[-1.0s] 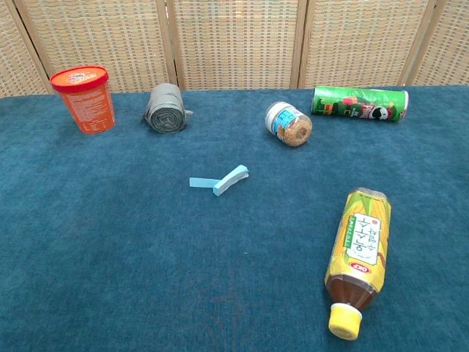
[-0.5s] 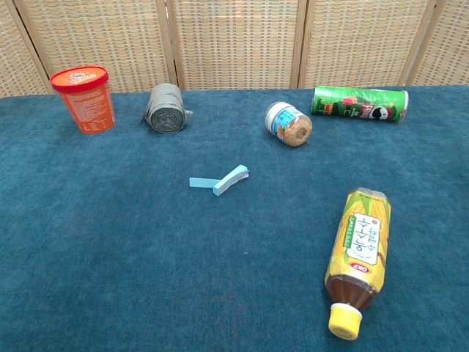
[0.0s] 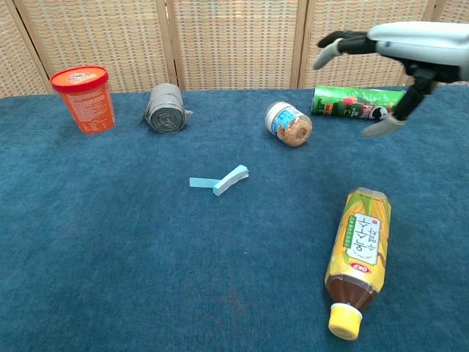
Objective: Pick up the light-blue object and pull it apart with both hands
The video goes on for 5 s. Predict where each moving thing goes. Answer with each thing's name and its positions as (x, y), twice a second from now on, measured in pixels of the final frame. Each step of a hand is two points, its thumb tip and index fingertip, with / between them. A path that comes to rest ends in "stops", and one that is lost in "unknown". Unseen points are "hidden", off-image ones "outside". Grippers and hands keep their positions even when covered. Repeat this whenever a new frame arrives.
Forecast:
light-blue sticky note pad: (231, 180) (231, 180) (231, 180) (231, 180) (231, 180) (230, 179) (230, 175) (231, 151) (242, 138) (236, 145) (229, 149)
light-blue paper strip: (205, 183) (205, 183) (205, 183) (205, 183) (205, 183) (205, 181) (205, 175) (205, 145) (215, 131) (209, 138) (201, 141)
left robot hand: outside outside outside outside outside outside outside outside (61, 131)/(103, 48) (115, 141)/(148, 95) (152, 154)/(173, 119)
right robot hand: (363, 133)/(315, 67) (287, 152)/(255, 117) (252, 173)/(230, 151) (241, 177)/(222, 160) (240, 183)/(225, 170) (235, 179)/(226, 173) (234, 174)/(230, 169) (235, 151)/(231, 144) (246, 139)/(243, 131) (240, 145)/(237, 138) (233, 150)/(229, 143)

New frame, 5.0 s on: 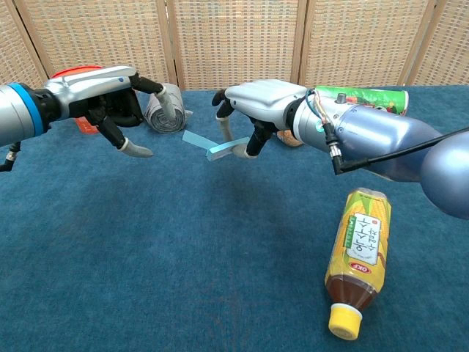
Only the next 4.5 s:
light-blue sticky note pad: (229, 149) (229, 149) (230, 151) (230, 152) (232, 150) (235, 149) (247, 146) (262, 145) (268, 155) (280, 183)
light-blue paper strip: (201, 141) (201, 140) (203, 142) (203, 143) (205, 140) (207, 139) (198, 137) (164, 133) (127, 147) (127, 166)
left robot hand: (152, 154)/(173, 119) (172, 144)/(180, 123) (178, 141)/(182, 126) (188, 140)/(190, 129) (197, 140)/(198, 131) (203, 141)/(203, 133) (193, 138)/(193, 132) (157, 135)/(158, 126) (98, 145)/(109, 114) (35, 133)/(59, 57)
right robot hand: (233, 150)/(229, 143) (232, 150)/(229, 143) (234, 151)/(231, 144) (234, 152)/(231, 145) (235, 151)/(232, 144) (239, 149)/(236, 142) (251, 146)/(248, 139) (266, 147)/(262, 139) (277, 145)/(268, 126) (314, 127)/(286, 63)

